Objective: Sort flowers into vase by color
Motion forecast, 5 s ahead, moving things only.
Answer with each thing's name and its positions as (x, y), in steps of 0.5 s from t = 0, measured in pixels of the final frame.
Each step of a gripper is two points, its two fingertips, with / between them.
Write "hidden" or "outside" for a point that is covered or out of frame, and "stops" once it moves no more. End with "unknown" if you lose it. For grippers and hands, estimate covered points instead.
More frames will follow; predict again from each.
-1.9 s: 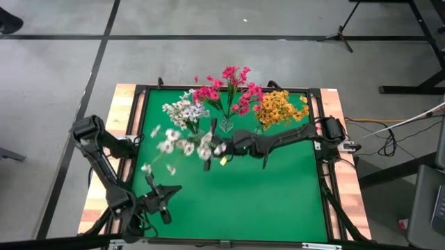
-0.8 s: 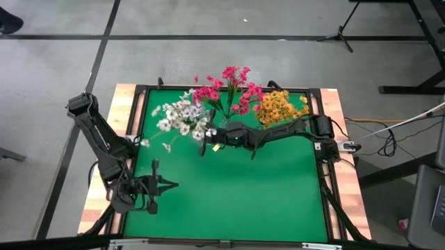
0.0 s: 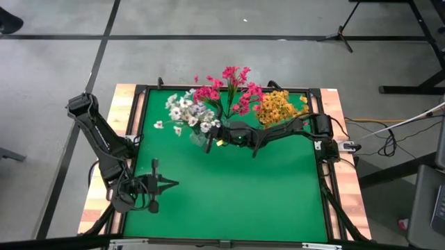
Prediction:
robot's left gripper: (178, 184)/(178, 184) (180, 179)/(180, 179) (180, 178)/(180, 178) (180, 178)/(180, 178) (180, 178)/(180, 178) (180, 178)/(180, 178) (180, 177)/(180, 177) (180, 179)/(180, 179) (179, 174)/(179, 174) (170, 158)/(170, 158) (154, 138)/(154, 138)
robot's right gripper: (193, 124)/(193, 124) (194, 126)/(194, 126) (194, 129)/(195, 127) (194, 131)/(196, 126) (193, 134)/(197, 126) (194, 135)/(198, 127) (197, 135)/(200, 127) (199, 141)/(202, 133) (212, 146)/(215, 136) (250, 152)/(251, 140) (277, 140)/(278, 128)

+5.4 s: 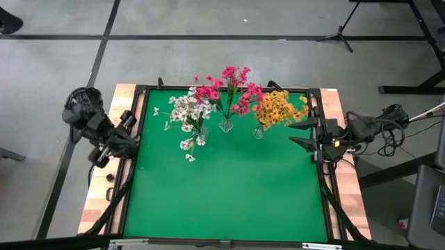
robot's left gripper: (137, 144)/(137, 144) (138, 151)/(138, 151) (147, 165)/(147, 165) (148, 168)/(148, 168) (146, 175)/(146, 175) (146, 183)/(146, 183) (156, 179)/(156, 179) (166, 167)/(166, 167) (168, 163)/(168, 163) stops
robot's right gripper: (289, 138)/(288, 127) (292, 139)/(291, 128) (294, 139)/(293, 129) (293, 141)/(292, 132) (294, 141)/(292, 132) (287, 144)/(287, 135) (283, 151)/(282, 142) (283, 158)/(282, 148) (284, 159)/(282, 149) (288, 172)/(284, 163) (287, 169)/(283, 160)

